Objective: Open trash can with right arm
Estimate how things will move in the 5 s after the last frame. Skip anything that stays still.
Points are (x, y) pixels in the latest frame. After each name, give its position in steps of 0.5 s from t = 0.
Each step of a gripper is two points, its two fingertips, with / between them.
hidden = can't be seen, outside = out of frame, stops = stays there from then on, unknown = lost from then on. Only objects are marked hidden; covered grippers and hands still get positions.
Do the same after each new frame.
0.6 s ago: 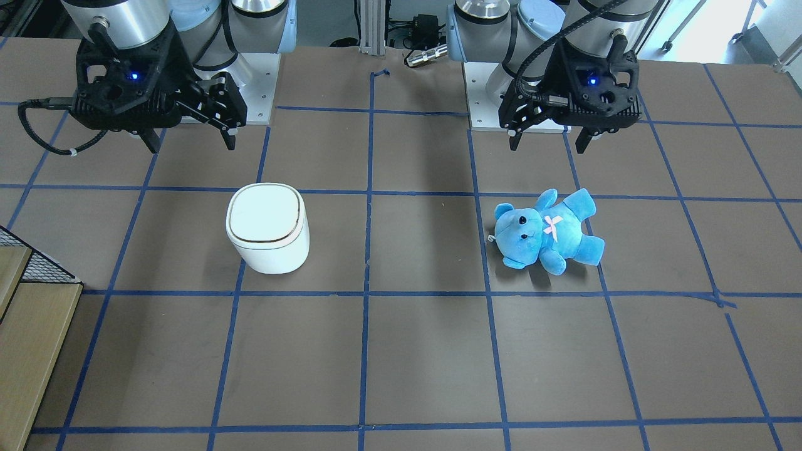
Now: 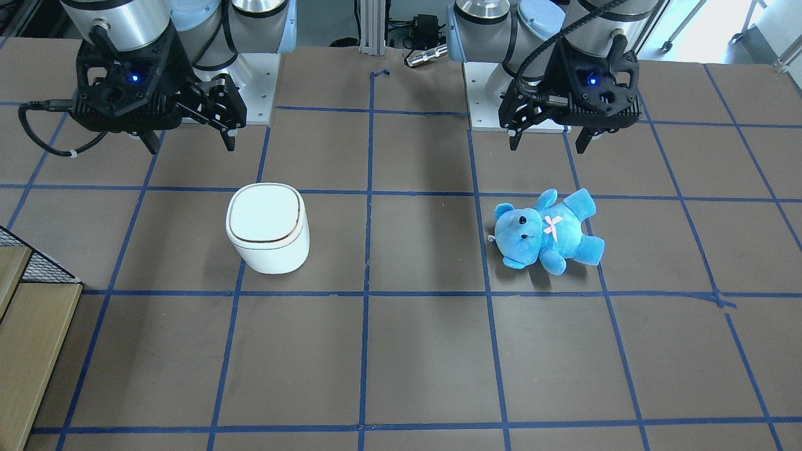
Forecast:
robot's right gripper: (228, 146)/(159, 148) (236, 157)/(173, 159) (237, 183)/(231, 183) (245, 202)/(245, 202) (251, 204)/(251, 204) (249, 204)/(248, 204) (241, 184)/(206, 184) (232, 147)/(162, 147) stops

